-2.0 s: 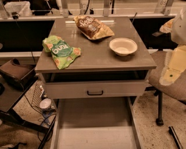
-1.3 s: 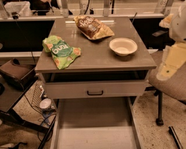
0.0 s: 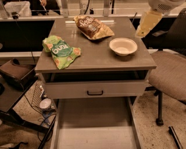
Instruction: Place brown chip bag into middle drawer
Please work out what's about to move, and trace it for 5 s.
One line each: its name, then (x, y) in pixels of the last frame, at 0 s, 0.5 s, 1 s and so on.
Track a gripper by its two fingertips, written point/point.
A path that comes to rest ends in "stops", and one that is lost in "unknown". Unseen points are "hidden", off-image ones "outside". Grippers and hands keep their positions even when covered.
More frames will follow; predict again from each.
brown chip bag: (93, 28) (93, 28) (93, 28) (93, 28) (93, 28) (93, 28) (93, 28) (92, 29) (91, 28) (90, 28) (89, 27)
robot gripper: (139, 37)/(142, 1) (121, 30)/(124, 1) (102, 26)/(105, 3) (89, 29)/(92, 6) (85, 31)/(88, 8) (84, 33)/(87, 11) (83, 37)/(88, 17) (83, 38)/(88, 19) (83, 37)/(88, 22) (84, 33)/(87, 25) (85, 31)/(87, 26)

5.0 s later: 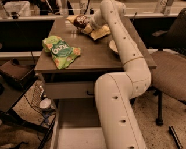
brown chip bag: (89, 27) (90, 20) (96, 9) hidden hidden hidden (141, 2) (121, 9) (114, 31) (113, 61) (112, 90)
robot gripper: (85, 31)/(87, 26) (87, 21)/(88, 17) (92, 7)/(93, 3) outside outside outside outside outside outside outside (109, 90)/(113, 85)

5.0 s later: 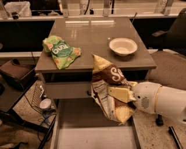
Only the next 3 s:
brown chip bag: (112, 90) (101, 99) (85, 116) (80, 121) (76, 126) stops
robot gripper: (109, 90)/(113, 85) (97, 98)/(101, 93) (81, 115)/(85, 110) (77, 119)/(80, 115) (73, 124)/(76, 120) (73, 124)/(75, 119) (73, 124)/(76, 118)

